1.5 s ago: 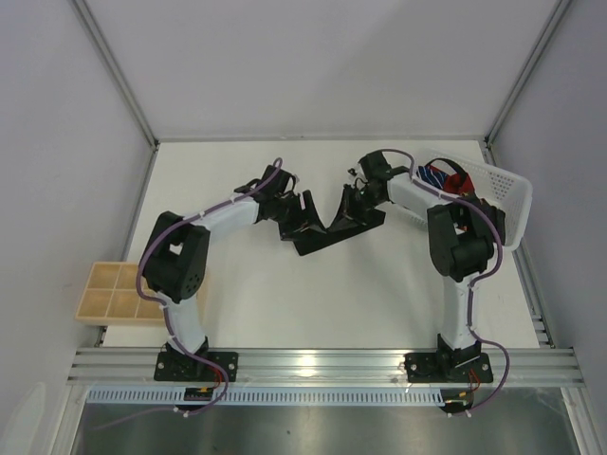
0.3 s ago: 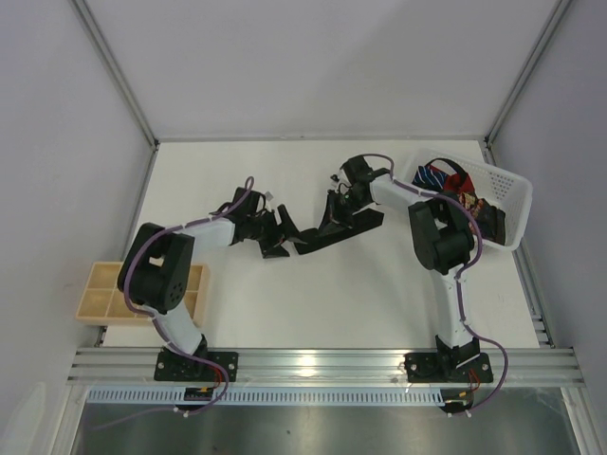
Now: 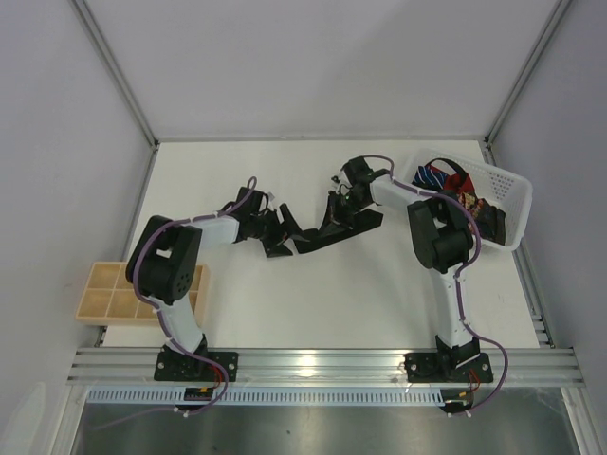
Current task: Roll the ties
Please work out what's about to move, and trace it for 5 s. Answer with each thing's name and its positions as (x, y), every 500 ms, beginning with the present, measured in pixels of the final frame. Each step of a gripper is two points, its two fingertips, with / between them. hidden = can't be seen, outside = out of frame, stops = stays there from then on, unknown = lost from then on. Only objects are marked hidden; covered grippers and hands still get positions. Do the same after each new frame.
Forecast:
black tie: (338, 232) (339, 231) (340, 229) (342, 227) (346, 226) stops
robot's left gripper: (292, 252)/(308, 239) (296, 247)/(309, 235) (305, 239)/(318, 229) (315, 229)/(330, 218) (320, 227)/(335, 217) (327, 221)/(343, 209) (309, 226)/(325, 213) (310, 231)/(325, 218) (318, 234)/(332, 222) (325, 235)/(339, 223) (328, 234)/(337, 227)
robot's right gripper: (319, 237)/(319, 237) (319, 236)/(319, 236) (318, 237)/(318, 237) (324, 233)/(324, 233) (333, 233)/(333, 233) (348, 222)/(348, 222) (336, 219)/(336, 219) (341, 221)/(341, 221) stops

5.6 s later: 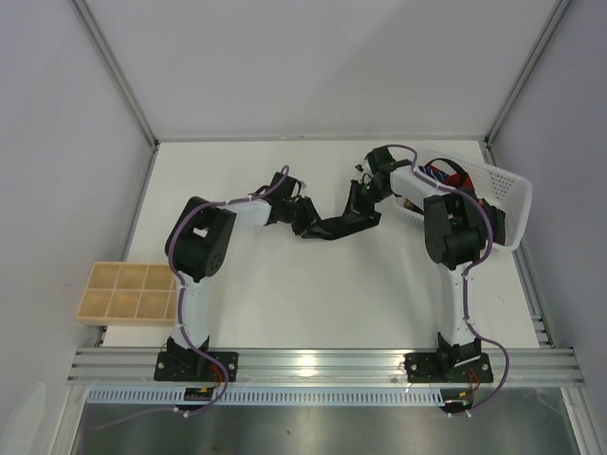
black tie: (346, 226) (337, 230) (331, 234) (332, 232) (336, 228) (338, 224) (338, 221) stops
robot's left gripper: (327, 236)/(330, 234) (311, 244)/(314, 241) (301, 255)/(312, 246) (304, 246)/(316, 236) (312, 233)/(324, 222) (322, 222)/(334, 210) (333, 219)/(345, 207) (337, 219)/(349, 207) (341, 211)/(353, 197) (321, 197)/(331, 188) (321, 192)/(334, 187)
robot's right gripper: (341, 224)/(341, 224) (324, 233)/(324, 233) (321, 234)/(321, 234) (326, 228)/(326, 228) (331, 226)/(331, 226) (334, 224)/(334, 224) (338, 225)/(338, 225) (352, 222)/(352, 222) (358, 212)/(358, 212) (344, 211)/(344, 211) (353, 231)/(353, 231)

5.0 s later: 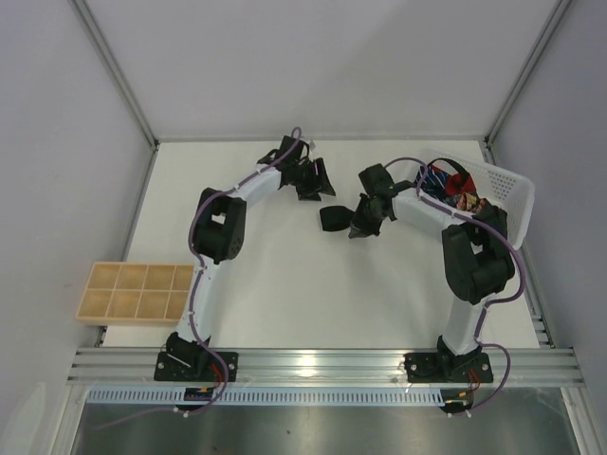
black tie: (338, 218) (335, 223) (330, 233) (330, 233) (329, 232) (329, 231) (329, 231) (329, 232) (325, 241) (320, 253) (321, 253)
robot's left gripper: (322, 200)/(335, 195) (324, 216)/(338, 212) (308, 226)/(324, 218) (311, 226)/(316, 224) (316, 231)/(321, 229) (299, 228)/(309, 224) (285, 233)/(298, 227) (284, 238)/(297, 231) (283, 237)/(296, 230) (281, 254)/(296, 243) (291, 264)/(304, 249)
robot's right gripper: (352, 235)/(352, 235) (352, 238)/(352, 238) (352, 237)/(352, 237) (346, 246)/(346, 246) (341, 237)/(341, 237) (349, 239)/(349, 239) (351, 195)/(351, 196) (337, 216)/(337, 216) (339, 236)/(339, 236) (338, 253)/(338, 253) (335, 234)/(336, 235)

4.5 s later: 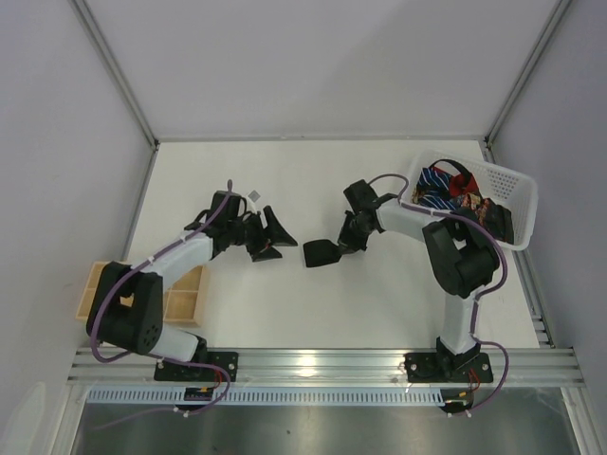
black tie: (321, 253) (321, 253) (322, 253) (322, 254) (324, 254) (325, 253) (326, 253) (327, 252) (327, 252) (327, 251) (303, 249)
robot's left gripper: (281, 254)/(296, 243) (291, 264)/(304, 249) (294, 264)/(307, 249) (298, 262)/(310, 247) (305, 260)/(318, 246) (310, 257)/(323, 243) (314, 257)/(328, 244) (319, 257)/(332, 245) (321, 254)/(334, 245) (324, 252)/(329, 248) (324, 250)/(329, 247)
robot's right gripper: (338, 253)/(338, 253) (335, 234)/(336, 235) (320, 243)/(320, 243) (325, 252)/(325, 252) (329, 250)/(329, 250) (331, 250)/(331, 250) (333, 250)/(333, 250) (333, 250)/(333, 250) (333, 250)/(333, 250) stops

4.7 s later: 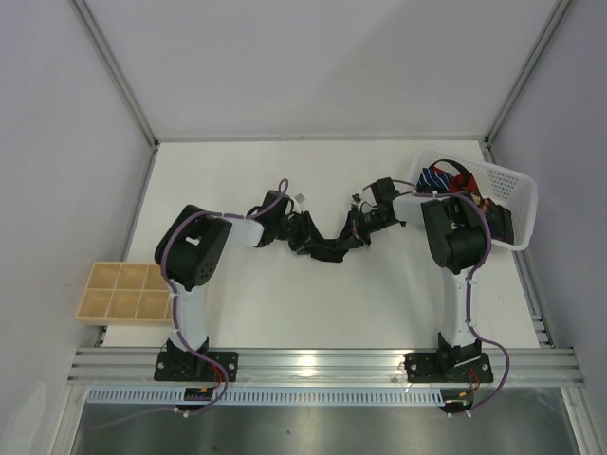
black tie: (327, 250) (280, 247) (233, 244) (195, 248) (193, 268) (189, 277) (188, 281) stops
robot's left gripper: (324, 251)/(330, 248) (316, 250)/(321, 247) (239, 222)/(244, 215) (187, 254)/(190, 245) (184, 272)/(187, 263) (181, 288)/(183, 279) (182, 289)/(184, 281) (183, 280)/(185, 272) (188, 286)/(190, 278) (187, 289)/(190, 275) (183, 296)/(187, 274)
robot's right gripper: (333, 250)/(333, 250) (345, 225)/(345, 225) (328, 247)/(328, 247) (323, 252)/(323, 252) (322, 250)/(322, 250) stops

